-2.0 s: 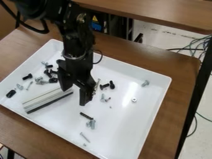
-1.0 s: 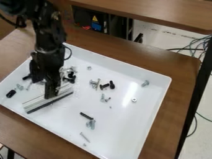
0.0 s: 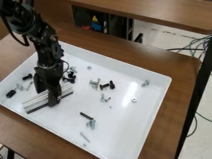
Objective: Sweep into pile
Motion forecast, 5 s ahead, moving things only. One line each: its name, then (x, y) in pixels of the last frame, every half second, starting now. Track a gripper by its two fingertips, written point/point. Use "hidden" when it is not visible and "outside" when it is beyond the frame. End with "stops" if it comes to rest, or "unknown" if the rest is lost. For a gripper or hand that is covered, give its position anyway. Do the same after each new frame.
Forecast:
aluminium bar with black strip: (48, 99) (45, 97) (68, 104) (108, 110) (136, 113) (136, 105) (125, 94) (103, 87) (77, 83) (53, 83) (52, 96)
short silver bolt: (145, 83) (145, 83) (145, 83) (145, 83) (145, 83) hidden hidden hidden hidden hidden (64, 69)
thin silver screw: (98, 84) (98, 84) (98, 84) hidden (98, 84) (98, 84) (98, 84) hidden hidden (74, 59) (75, 58)
short silver bolt: (103, 98) (103, 98) (103, 98) hidden (103, 98) (103, 98) (103, 98) hidden hidden (42, 83) hidden
small dark screw: (108, 100) (108, 100) (108, 100) (108, 100) (108, 100) hidden hidden hidden hidden hidden (23, 96)
cluster of black and silver screws: (61, 75) (61, 75) (61, 75) (61, 75) (61, 75) (61, 75) (61, 75) (61, 75) (56, 74) (48, 71) (48, 68)
cluster of small silver screws: (32, 84) (32, 84) (32, 84) (32, 84) (32, 84) (32, 84) (32, 84) (32, 84) (32, 84) (28, 84) (23, 87)
black robot gripper: (39, 93)/(51, 106) (37, 95)/(45, 106) (60, 101)/(67, 114) (100, 108)/(109, 120) (127, 113)/(138, 121) (127, 104)/(138, 112) (117, 93)/(128, 99) (94, 86)/(106, 92) (66, 83)/(79, 89) (43, 84)/(56, 90) (43, 95)/(53, 103)

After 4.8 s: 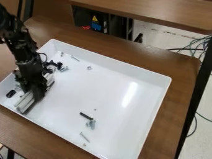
aluminium bar with black strip: (36, 94) (75, 100) (109, 123) (114, 130) (90, 118) (63, 104) (43, 93) (38, 93) (32, 93) (64, 103) (96, 113)
long black threaded pin: (86, 116) (86, 116) (86, 116) (86, 116) hidden hidden hidden hidden hidden hidden (29, 78)
black flat-head screw: hidden (37, 88) (38, 88) (37, 88) (38, 88) (39, 89) hidden hidden hidden hidden (31, 74)
black round-head bolt: hidden (40, 95) (44, 96) (50, 96) hidden hidden hidden hidden hidden hidden (32, 80)
silver hex nut: hidden (30, 99) (30, 99) (30, 99) (30, 99) (30, 99) hidden hidden (6, 101) stops
thin silver screw: (85, 137) (85, 137) (85, 137) (85, 137) hidden hidden hidden hidden hidden hidden (13, 99)
thick silver bolt: (93, 124) (93, 124) (93, 124) (93, 124) hidden hidden hidden hidden hidden hidden (20, 83)
silver nut: (88, 124) (88, 124) (88, 124) (88, 124) (71, 118) (54, 112) hidden hidden (12, 95) stops
silver round-head bolt: hidden (46, 77) (46, 77) (46, 77) (46, 77) (46, 77) hidden hidden hidden hidden (41, 75)
short silver bolt: hidden (47, 84) (49, 84) (49, 84) (48, 85) (48, 85) hidden hidden hidden hidden (38, 76)
small dark screw: (23, 96) (23, 96) (23, 96) (23, 96) (23, 96) (23, 96) (21, 95) (18, 93) (14, 91) stops
black oval nut: (11, 94) (11, 94) (11, 94) (11, 94) (11, 94) (11, 94) (10, 94) (8, 93) (6, 93) stops
black oval nut: hidden (34, 78) (34, 78) (34, 78) (34, 78) (34, 78) hidden hidden hidden hidden (29, 77)
cluster of small silver screws: (23, 87) (24, 87) (24, 87) (24, 87) (24, 87) (24, 87) (23, 87) (20, 87) (17, 87) stops
black robot gripper: (26, 93)/(38, 100) (67, 98)/(77, 108) (100, 122)/(111, 133) (105, 130)/(116, 141) (81, 117)/(91, 128) (54, 102)/(64, 113) (36, 91)/(44, 102) (30, 91)/(39, 101) (25, 90)/(33, 101) (58, 100)/(63, 111) (90, 110)/(92, 121)

